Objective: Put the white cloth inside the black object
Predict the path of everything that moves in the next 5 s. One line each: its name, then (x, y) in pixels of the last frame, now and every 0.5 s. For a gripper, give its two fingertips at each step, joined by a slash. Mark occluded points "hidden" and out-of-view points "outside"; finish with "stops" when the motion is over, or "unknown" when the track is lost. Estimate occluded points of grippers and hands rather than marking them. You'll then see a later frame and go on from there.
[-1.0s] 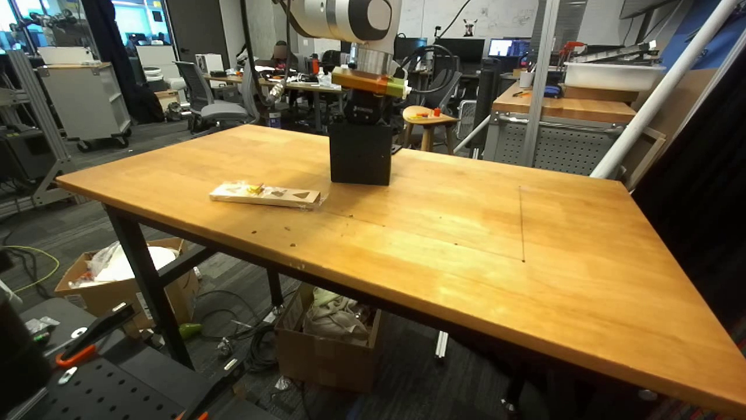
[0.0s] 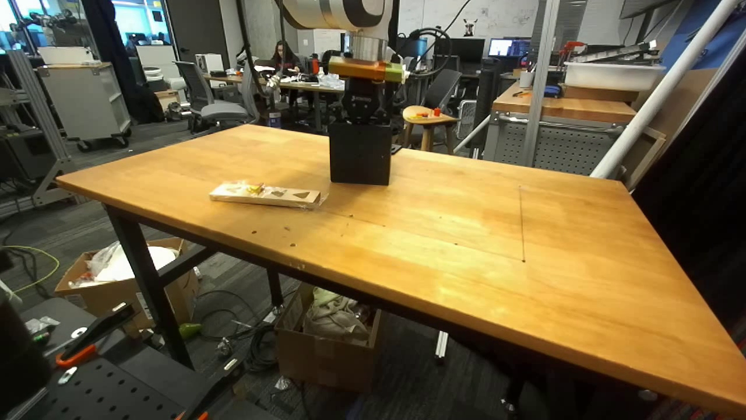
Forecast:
gripper: (357, 152)/(357, 152) (359, 121)/(359, 121) (359, 118)/(358, 118) (353, 117)/(353, 117) (346, 118)/(345, 118) (344, 122)/(343, 122) (346, 126)/(346, 126) (349, 133)/(349, 133) (357, 140)/(356, 140) (364, 146)/(364, 146) (364, 152)/(363, 152)

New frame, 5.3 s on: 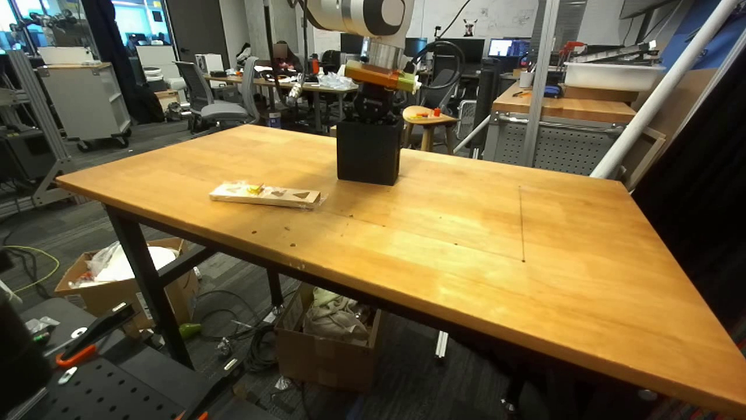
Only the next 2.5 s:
gripper: (363, 152)/(363, 152) (363, 149)/(362, 149) (371, 127)/(371, 127) (386, 97)/(385, 97) (392, 91)/(390, 91) (391, 91)/(390, 91)

